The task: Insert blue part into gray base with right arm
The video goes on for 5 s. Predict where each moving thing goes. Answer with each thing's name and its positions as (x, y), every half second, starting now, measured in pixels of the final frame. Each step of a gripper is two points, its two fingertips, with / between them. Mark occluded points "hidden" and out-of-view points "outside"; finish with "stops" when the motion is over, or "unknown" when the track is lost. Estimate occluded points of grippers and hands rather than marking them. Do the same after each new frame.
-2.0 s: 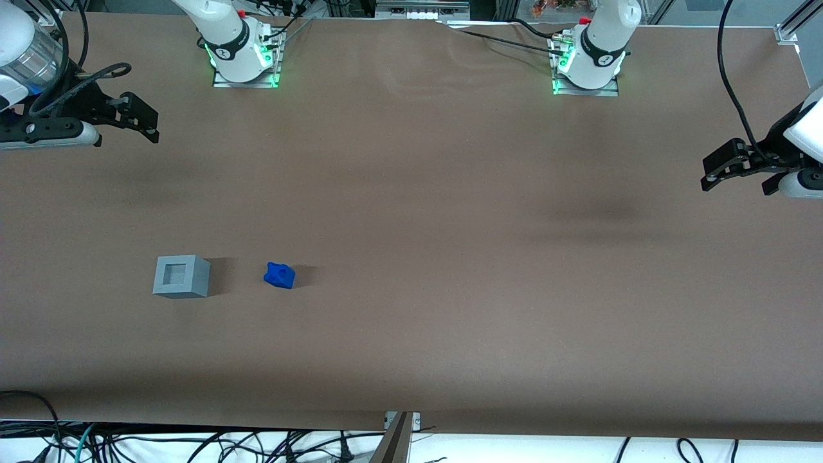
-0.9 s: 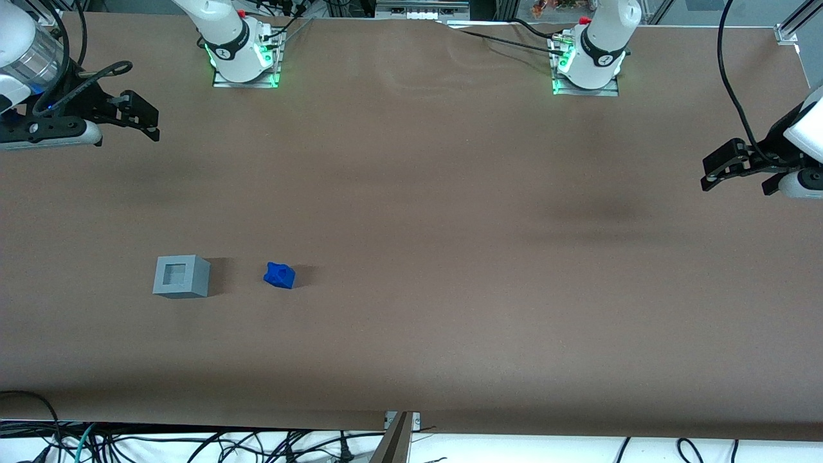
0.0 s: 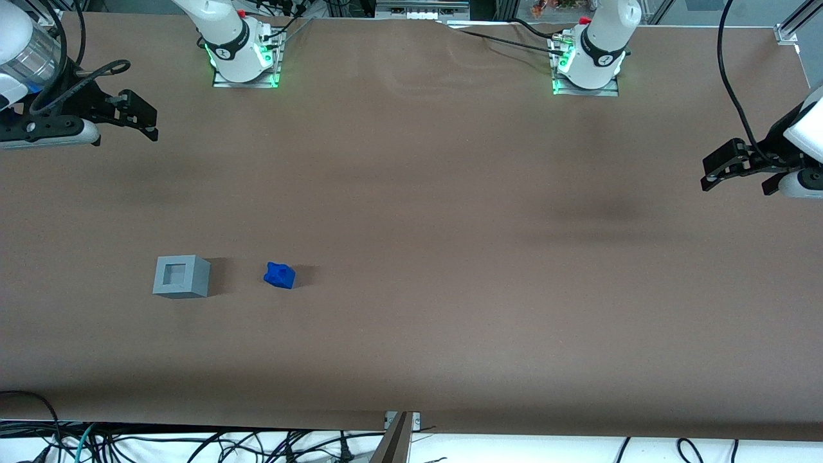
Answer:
gripper: (101, 142)/(153, 137) (101, 142)/(153, 137) (103, 143)/(155, 138) (111, 150)/(162, 147) (141, 178)/(188, 177) (194, 219)/(234, 221) (240, 252)/(273, 256) (272, 265)/(304, 268) (261, 271)/(293, 274) (261, 273)/(293, 276) (266, 278)/(295, 281)

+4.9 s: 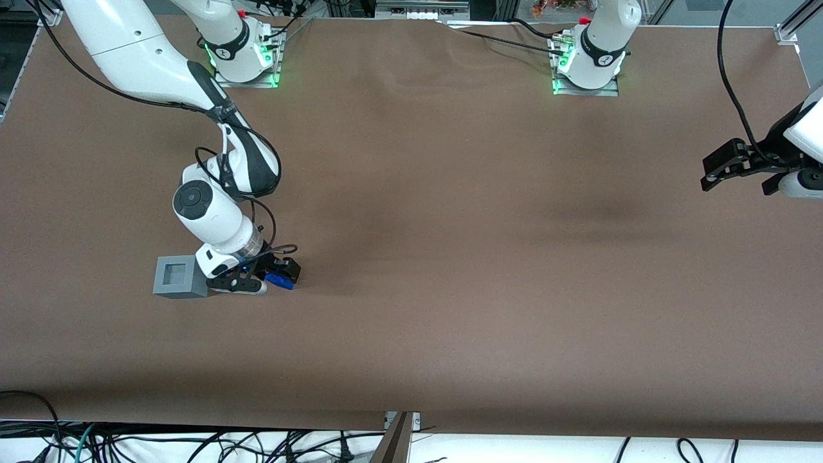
blue part: (279, 277) (277, 277) (211, 265) (195, 266) (181, 267) (167, 268) stops
gripper: (265, 278)/(295, 281) (268, 281)/(287, 283) (198, 271)/(220, 269) (145, 269)/(166, 262) (151, 272)/(171, 266) (155, 276)/(175, 271) (153, 276)/(174, 271) (152, 280)/(173, 276) stops

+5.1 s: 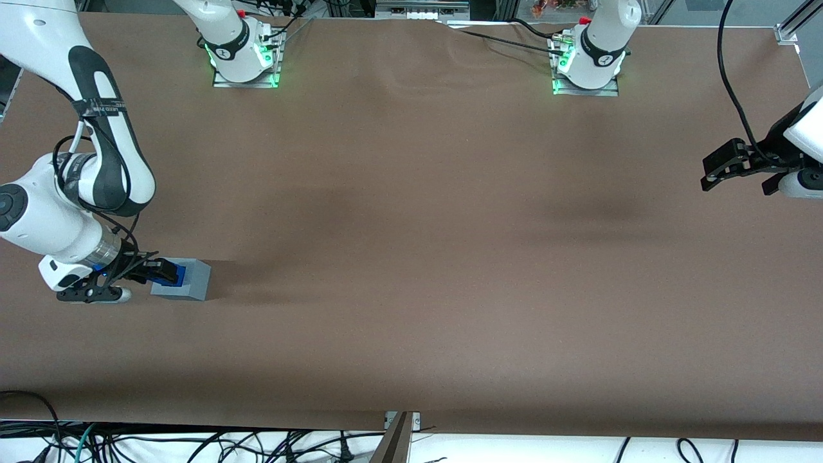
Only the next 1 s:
gripper: (147, 281)/(176, 281) (120, 267)/(160, 265) (76, 179)/(126, 174)

